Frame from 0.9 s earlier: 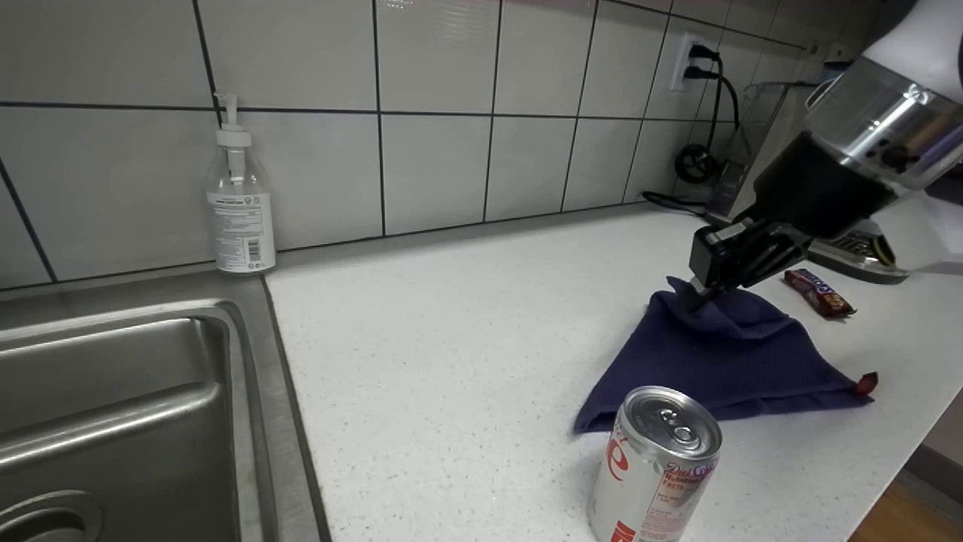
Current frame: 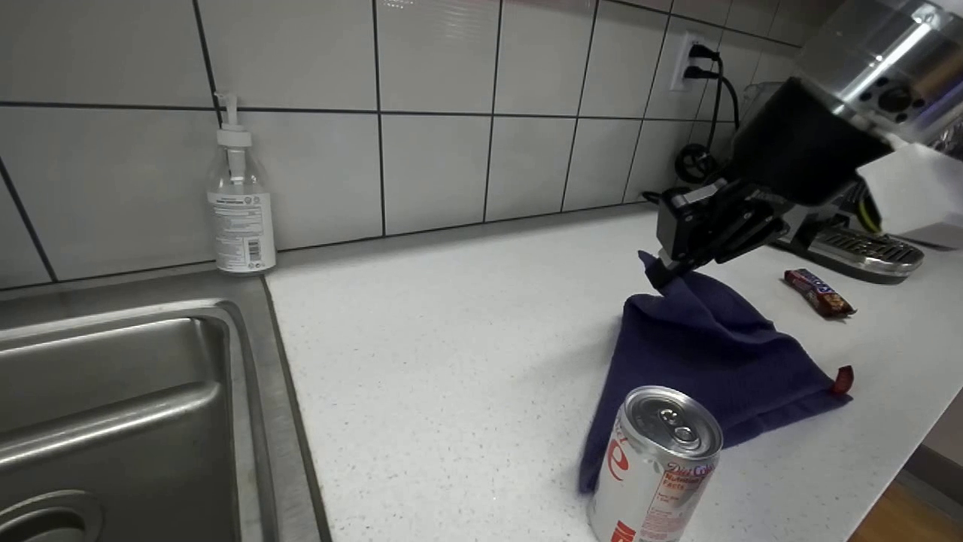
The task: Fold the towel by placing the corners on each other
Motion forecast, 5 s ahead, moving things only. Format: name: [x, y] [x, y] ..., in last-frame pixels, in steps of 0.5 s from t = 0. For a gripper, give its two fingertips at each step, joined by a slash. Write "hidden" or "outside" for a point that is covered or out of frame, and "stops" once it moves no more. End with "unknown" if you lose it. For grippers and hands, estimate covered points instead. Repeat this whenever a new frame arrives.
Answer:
gripper: [655, 278]/[653, 278] [642, 282]/[640, 282] [637, 289]/[635, 289] [632, 295]/[630, 295] [634, 299]/[622, 300] [659, 293]/[603, 298] [676, 285]/[603, 289] [687, 278]/[615, 278] [698, 270]/[627, 267] [712, 262]/[642, 255] [729, 254]/[660, 243]

